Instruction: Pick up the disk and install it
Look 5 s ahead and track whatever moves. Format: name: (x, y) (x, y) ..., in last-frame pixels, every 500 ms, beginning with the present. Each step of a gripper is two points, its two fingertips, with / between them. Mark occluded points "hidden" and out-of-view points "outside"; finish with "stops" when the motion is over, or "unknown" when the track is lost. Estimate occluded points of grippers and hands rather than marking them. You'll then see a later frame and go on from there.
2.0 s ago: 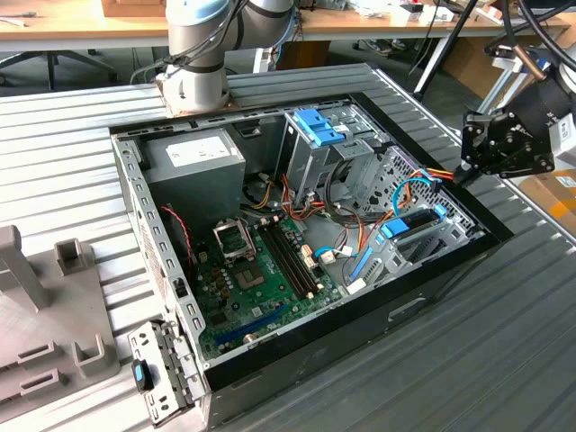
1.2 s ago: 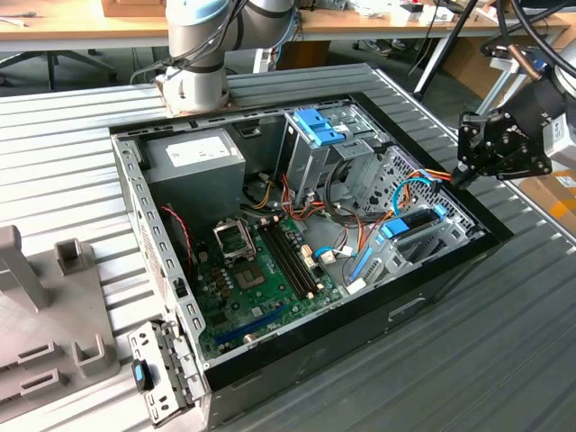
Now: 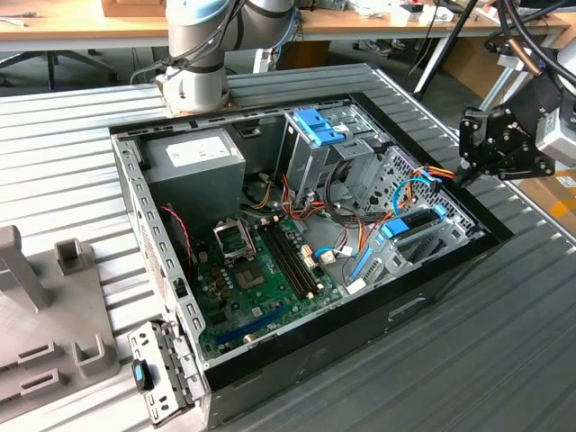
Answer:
black SATA power connector: (459, 176) (459, 176) (459, 176) (458, 176) (456, 178) (452, 180) (449, 182) (446, 182) stops
gripper: (462, 176)/(466, 178) (462, 176)/(466, 178) (462, 176)/(466, 178) (462, 176)/(466, 178) (459, 177)/(463, 179) (454, 179)/(458, 181) (451, 180)/(455, 182) (448, 181)/(452, 183) stops

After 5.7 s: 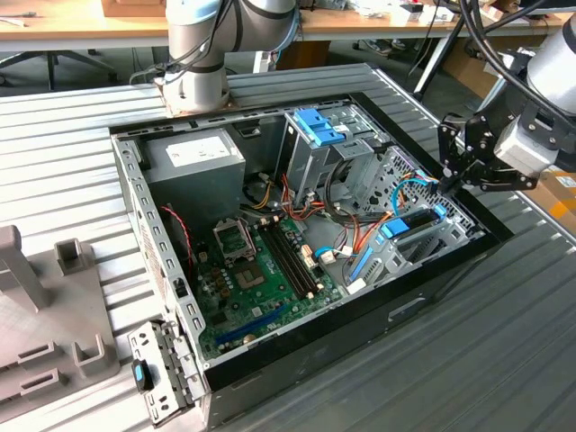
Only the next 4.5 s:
black SATA power connector: (444, 185) (441, 186) (438, 186) (436, 186) (436, 187) (438, 189) (440, 191) (438, 191) (436, 192) (434, 194)
gripper: (448, 185)/(451, 188) (451, 182)/(455, 184) (450, 182)/(454, 185) (439, 186)/(443, 189) (442, 188)/(445, 191) (444, 189)/(448, 193) (443, 191)/(447, 194) (444, 192)/(447, 195) (440, 194)/(444, 198) (439, 197)/(442, 200)

